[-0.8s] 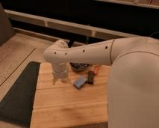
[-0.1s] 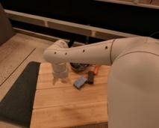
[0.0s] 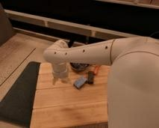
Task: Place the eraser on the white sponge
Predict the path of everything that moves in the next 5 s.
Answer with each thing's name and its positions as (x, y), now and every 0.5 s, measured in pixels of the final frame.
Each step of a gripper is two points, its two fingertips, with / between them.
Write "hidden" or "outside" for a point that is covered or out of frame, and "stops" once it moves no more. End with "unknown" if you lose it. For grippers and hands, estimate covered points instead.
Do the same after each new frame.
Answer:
robot's right gripper: (55, 84)/(71, 83) (55, 84)/(71, 83) (55, 84)/(71, 83) (56, 83)/(72, 81) (79, 78)/(95, 80) (85, 80)/(101, 83) (96, 79)/(110, 84) (102, 76)/(115, 81) (94, 71)/(106, 73) (88, 70)/(99, 71) (92, 68)/(103, 70)

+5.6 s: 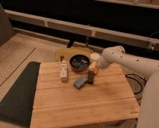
black eraser: (91, 77) (91, 77) (91, 77) (91, 77) (90, 77) (88, 76) (85, 71) (79, 71) (78, 76) (80, 79) (79, 80)
robot's right gripper: (89, 69)/(101, 70) (87, 71)/(98, 72) (85, 74)/(96, 75) (84, 76)/(95, 76) (85, 77)/(93, 77) (88, 75)/(89, 75) (84, 69)/(85, 69) (77, 69)/(78, 69) (76, 74)/(77, 74) (78, 77)/(79, 77) (73, 79)/(82, 77)

